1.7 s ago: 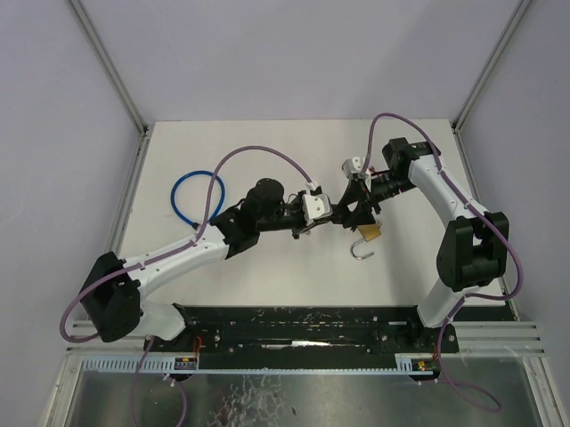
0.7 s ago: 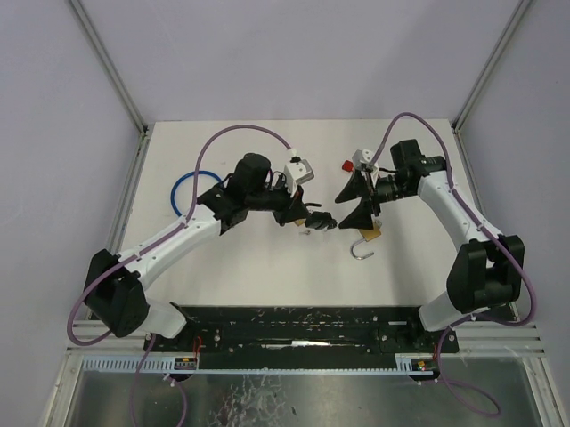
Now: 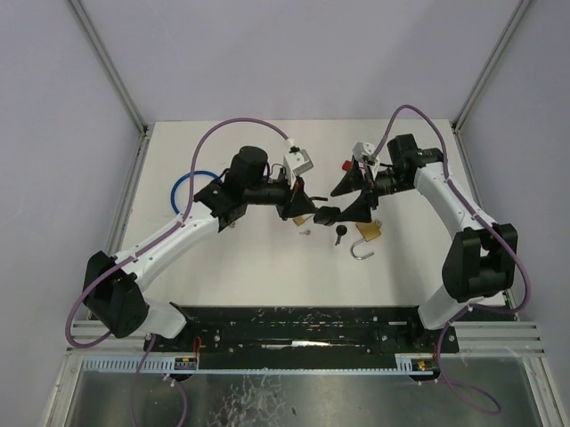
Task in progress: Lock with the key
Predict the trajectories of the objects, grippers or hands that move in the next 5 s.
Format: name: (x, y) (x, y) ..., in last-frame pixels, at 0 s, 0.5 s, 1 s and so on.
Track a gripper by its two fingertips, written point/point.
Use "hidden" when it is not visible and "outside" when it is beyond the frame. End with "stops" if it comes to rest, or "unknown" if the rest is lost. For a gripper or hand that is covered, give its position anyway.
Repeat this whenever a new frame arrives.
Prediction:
black-headed keys: (340, 231) hidden (343, 224) (345, 227) (350, 229) stops
robot's left gripper: (316, 207)/(316, 208) (318, 204)/(318, 205) (299, 183)/(311, 201) (300, 162)/(309, 177) (314, 179)/(323, 191) (311, 192)/(317, 198) (313, 199)/(318, 203) (299, 193)/(306, 209) (313, 207)/(316, 222) (316, 218)/(316, 219) (318, 218)/(318, 221)
robot's right gripper: (336, 219)/(331, 196) (329, 222)/(326, 214) (329, 223)/(327, 215) (332, 223)/(330, 214) (332, 223)/(330, 215) stops

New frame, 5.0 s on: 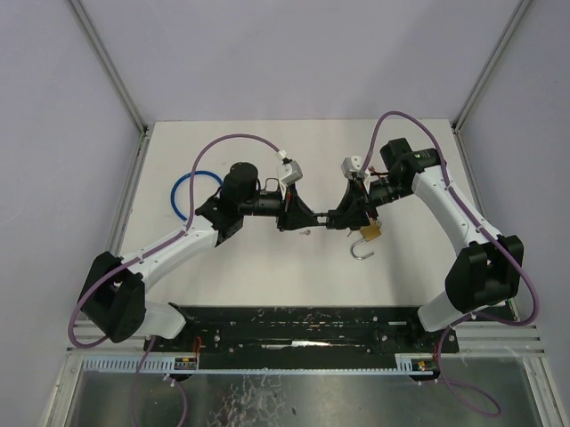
black padlock: (329, 219) (326, 222) (323, 221) (321, 215) (321, 210) (322, 205) stops
black-headed keys: (354, 229) (352, 232) (349, 232) (346, 229) (343, 225) (343, 219) (347, 216) (350, 215) stops
robot's left gripper: (318, 218)/(318, 221) (318, 219)/(318, 220) (313, 219)/(313, 220) (311, 213)/(311, 213) (312, 206)/(312, 207) (312, 202)/(312, 203) (311, 200)/(312, 200) (301, 196)/(303, 204) (303, 203)/(304, 204) (308, 202)/(308, 203) (312, 200)/(312, 201)
robot's right gripper: (336, 226)/(333, 217) (335, 226)/(333, 215) (333, 224)/(329, 206) (332, 226)/(329, 211) (331, 223)/(327, 209) (329, 218)/(327, 209) (329, 212)/(326, 204) stops

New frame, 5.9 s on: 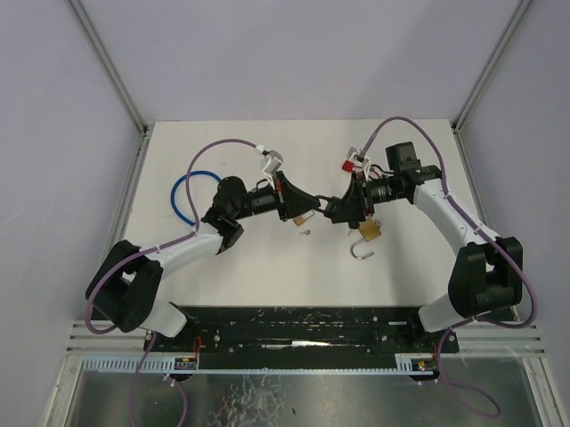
black padlock: (330, 206) (324, 236) (319, 251) (319, 255) (318, 256) (316, 258) (314, 258) (312, 258) (312, 258) stops
black-headed keys: (353, 224) (341, 254) (336, 266) (336, 268) (337, 270) (337, 269) stops
robot's left gripper: (322, 203)/(322, 204) (315, 237)/(315, 237) (308, 252)/(308, 253) (307, 256)/(307, 256) (305, 262)/(305, 263) (304, 263)/(304, 263) (301, 262)/(302, 263) (298, 262)/(299, 262) (299, 261)/(300, 262) (300, 261)/(301, 262) (299, 256)/(299, 257)
robot's right gripper: (331, 219)/(330, 214) (321, 254)/(320, 247) (318, 263)/(317, 256) (317, 264)/(316, 256) (319, 263)/(318, 255) (318, 265)/(317, 257) (315, 267)/(313, 259) (311, 268)/(309, 260) stops

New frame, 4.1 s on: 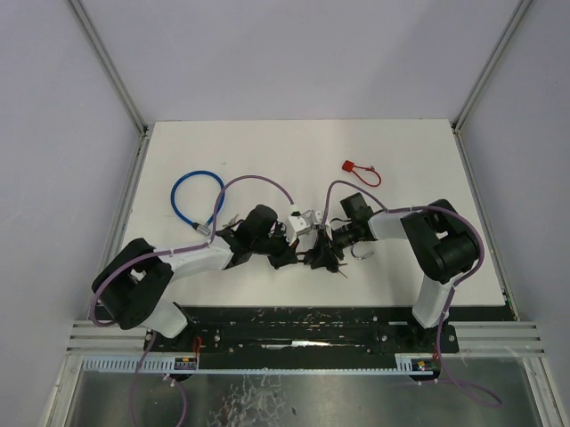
black padlock: (312, 258) (313, 257) (308, 254) (301, 251) (300, 250) (300, 249) (302, 246) (303, 244) stops
black-headed keys: (337, 268) (336, 268) (333, 265) (328, 257) (325, 251) (325, 251) (326, 250) stops
robot's left gripper: (300, 261)/(300, 262) (301, 261)/(301, 262) (298, 256)/(298, 256) (288, 251)/(289, 252) (288, 251)/(289, 252) (291, 250)/(291, 251) (294, 246)/(295, 246) (297, 243)/(297, 244) (299, 243)/(299, 244) (302, 244)/(302, 245) (305, 244)/(306, 245)
robot's right gripper: (311, 267)/(309, 259) (310, 266)/(309, 259) (306, 264)/(305, 257) (294, 262)/(292, 254) (291, 262)/(290, 254) (291, 261)/(289, 254) (293, 260)/(291, 252) (294, 259)/(292, 252) stops

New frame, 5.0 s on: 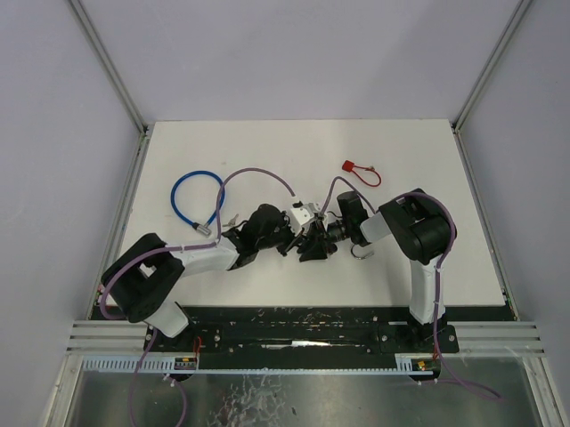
black padlock: (306, 244) (307, 244) (308, 244) hidden (306, 253) (303, 258) (305, 263) (298, 251) (303, 245) (303, 246) (278, 237)
black-headed keys: (330, 248) (331, 248) (331, 248) (331, 248) (331, 252) (330, 255) (329, 262) (318, 256) (324, 250) stops
robot's left gripper: (305, 244)/(306, 245) (307, 244)/(308, 245) (306, 243)/(308, 245) (304, 242)/(307, 245) (302, 246)/(305, 249) (307, 260)/(308, 261) (303, 262)/(303, 263) (294, 251)/(294, 252) (299, 243)/(299, 243) (299, 242)/(299, 243) (273, 236)/(274, 236)
robot's right gripper: (298, 260)/(296, 253) (298, 260)/(296, 254) (298, 260)/(296, 254) (298, 260)/(296, 254) (298, 263)/(296, 257) (300, 266)/(297, 249) (315, 251)/(310, 230) (324, 246)/(318, 223) (324, 246)/(323, 237) (324, 246)/(324, 246) (331, 247)/(331, 247)

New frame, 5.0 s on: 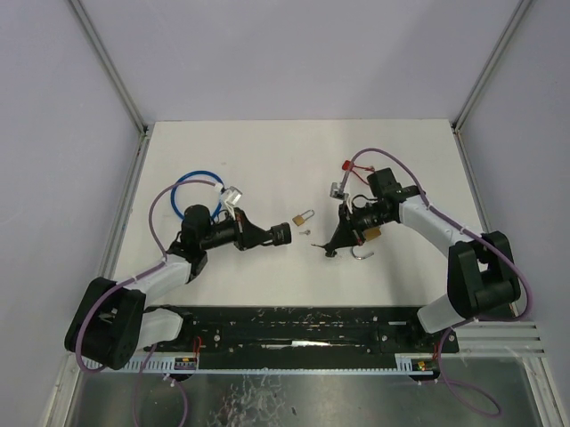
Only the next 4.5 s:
black padlock: (275, 236) (254, 245) (249, 246) stops
black-headed keys: (327, 250) (280, 257) (276, 262) stops
robot's left gripper: (272, 234)/(273, 235) (252, 246)/(253, 246) (232, 237)/(243, 231) (234, 211)/(253, 200) (295, 202)/(323, 207) (280, 205)/(310, 208) stops
robot's right gripper: (329, 247)/(329, 247) (277, 252)/(277, 252) (284, 258)/(286, 247) (339, 224)/(343, 211) (359, 233)/(372, 219) (363, 233)/(379, 223) (360, 230)/(375, 221) stops

